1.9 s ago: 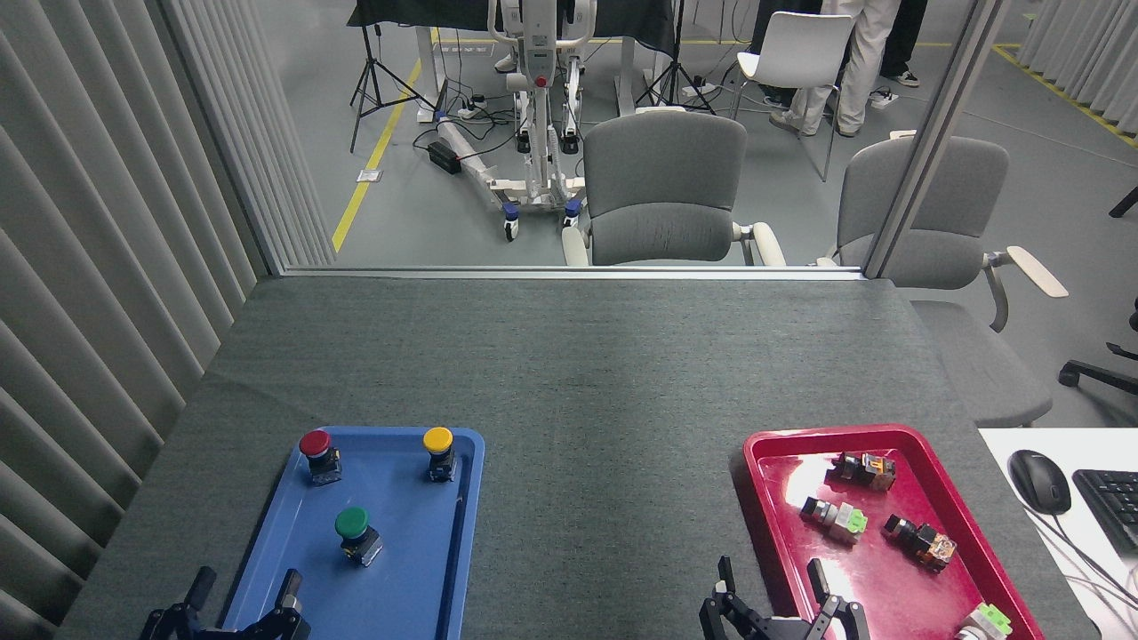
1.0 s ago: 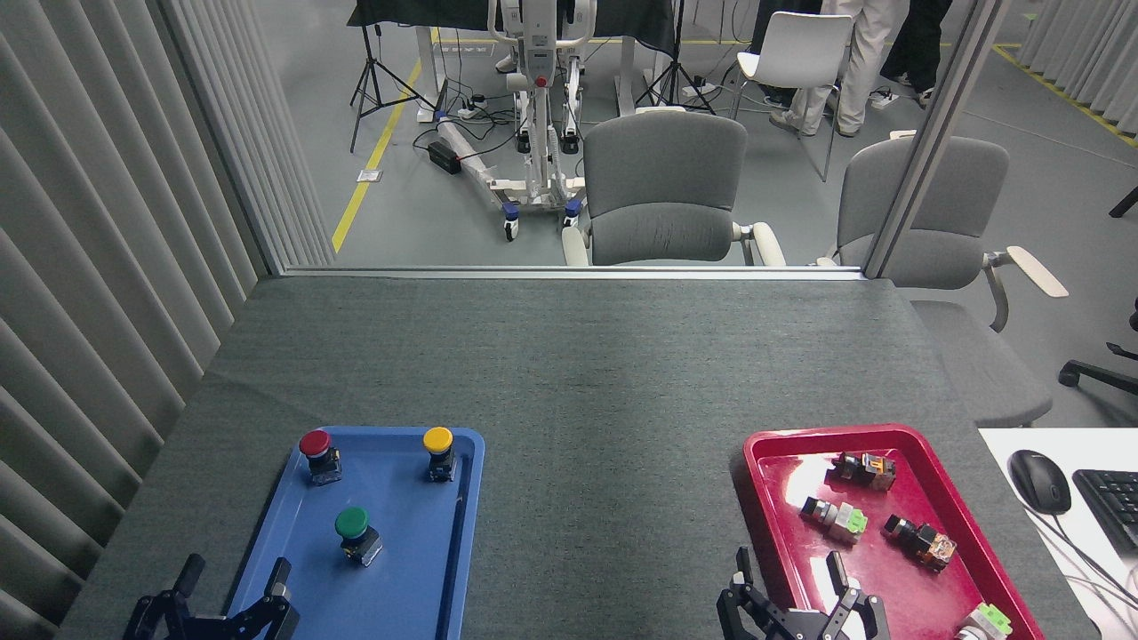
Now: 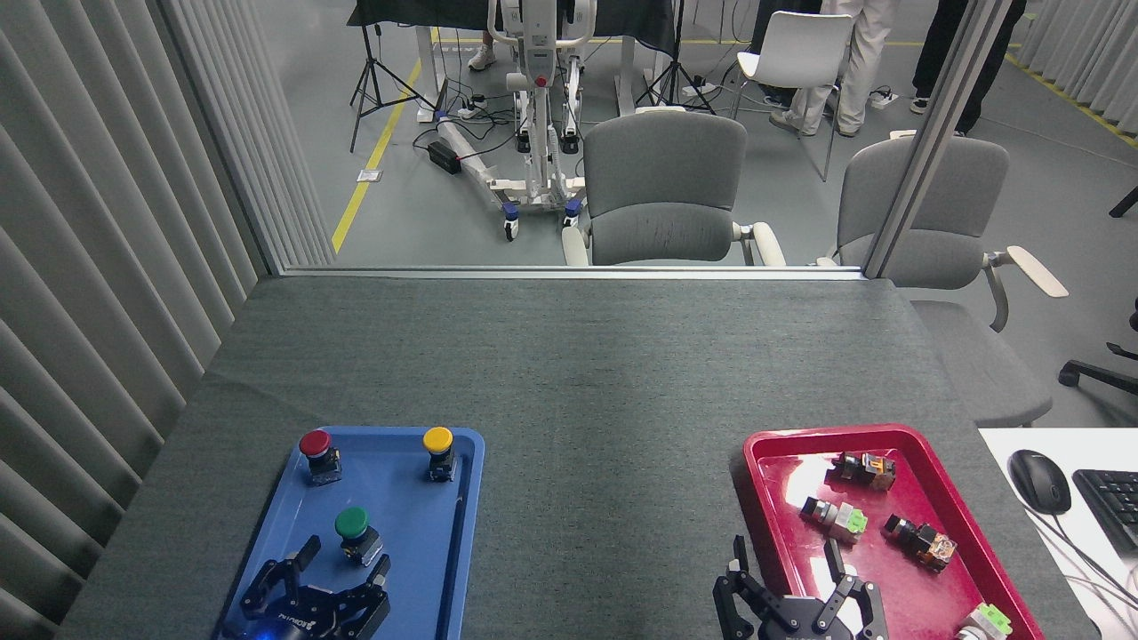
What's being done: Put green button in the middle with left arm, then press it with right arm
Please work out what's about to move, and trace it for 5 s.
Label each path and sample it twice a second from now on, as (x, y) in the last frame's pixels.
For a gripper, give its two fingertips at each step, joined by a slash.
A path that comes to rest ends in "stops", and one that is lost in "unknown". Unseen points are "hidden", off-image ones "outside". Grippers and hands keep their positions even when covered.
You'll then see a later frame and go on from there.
green push button: (357, 535) (357, 535) (362, 529) (436, 499) (557, 504) (612, 536) stops
robot's left gripper: (320, 532)/(383, 548) (325, 520)/(386, 535) (367, 516)/(372, 518) (411, 479)/(411, 479) (593, 483)/(593, 483) (627, 511)/(651, 529) (597, 514)/(650, 555) (388, 497)/(451, 518) (236, 523)/(312, 529) (200, 529)/(277, 530) (196, 534)/(274, 535)
robot's right gripper: (825, 538)/(742, 536) (835, 530)/(751, 526) (820, 512)/(738, 510) (811, 510)/(731, 510) (818, 507)/(737, 507) (821, 515)/(740, 513) (813, 540)/(733, 540) (826, 538)/(748, 537) (820, 534)/(742, 534) (822, 531)/(745, 532) (772, 501)/(739, 502)

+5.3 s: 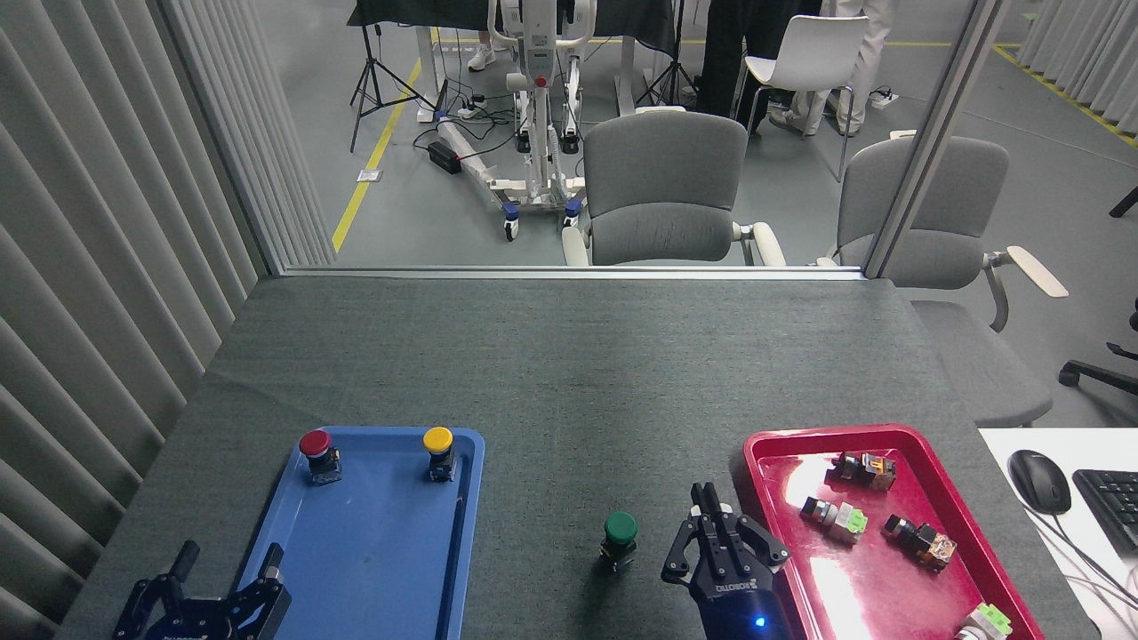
robot's right gripper: (703, 485)/(701, 485) (637, 499)/(634, 500) (621, 505)/(617, 506) (622, 519)/(615, 520) (637, 491)/(627, 492) (722, 473)/(647, 476) (761, 501)/(687, 500) (779, 537)/(702, 537) (793, 551)/(714, 549) (809, 548)/(727, 547) (800, 553)/(719, 552)

